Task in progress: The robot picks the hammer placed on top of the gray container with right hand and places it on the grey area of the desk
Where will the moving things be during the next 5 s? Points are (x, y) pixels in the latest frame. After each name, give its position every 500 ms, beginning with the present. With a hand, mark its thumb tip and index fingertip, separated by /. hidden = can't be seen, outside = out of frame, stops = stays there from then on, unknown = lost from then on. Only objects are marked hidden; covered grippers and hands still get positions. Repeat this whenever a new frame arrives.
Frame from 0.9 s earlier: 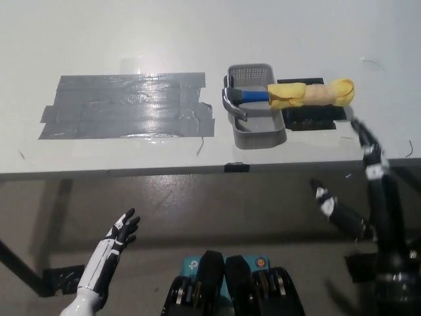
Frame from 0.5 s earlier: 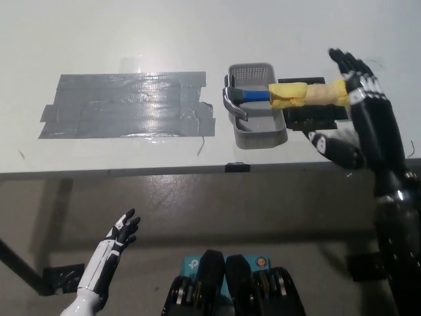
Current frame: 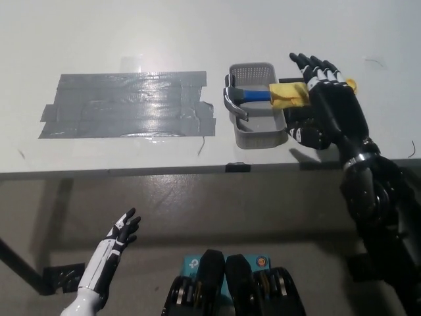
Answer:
claw hammer with yellow-wrapped blue handle: (289, 95) (289, 95) (289, 95) (289, 95) (290, 95) (290, 92) (288, 88) (275, 33) (208, 4) (132, 58) (144, 98)
left robot hand: (128, 224)/(134, 209) (128, 222)/(134, 207) (128, 221)/(135, 206) (130, 219)/(137, 202) (130, 215)/(138, 198) (131, 212)/(139, 194) (131, 210)/(139, 192) (132, 203)/(140, 185) (134, 201)/(142, 183) (136, 201)/(145, 183) (142, 202)/(150, 185)
right robot hand: (288, 130)/(291, 55) (289, 126)/(294, 51) (290, 126)/(296, 56) (288, 115)/(282, 47) (292, 108)/(283, 49) (297, 103)/(289, 61) (300, 98)/(289, 69) (291, 45)/(285, 16) (230, 11)/(221, 1) (154, 69)/(135, 36) (164, 106)/(153, 78)

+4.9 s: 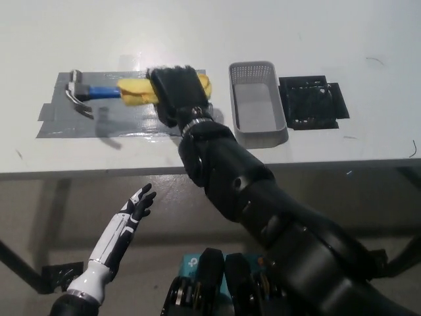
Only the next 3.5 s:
claw hammer with yellow-wrapped blue handle: (138, 92) (169, 124) (174, 128) stops
left robot hand: (141, 202)/(149, 185) (144, 201)/(152, 184) (145, 200)/(153, 183) (145, 199)/(154, 182) (146, 197)/(154, 179) (148, 189)/(157, 172) (147, 193)/(155, 176) (143, 232)/(149, 218)
right robot hand: (159, 101)/(148, 76) (184, 127)/(171, 86) (147, 123)/(145, 71) (110, 101)/(122, 46) (135, 44)/(161, 0) (249, 92)/(277, 19) (303, 190)/(338, 113) (299, 260)/(332, 196)

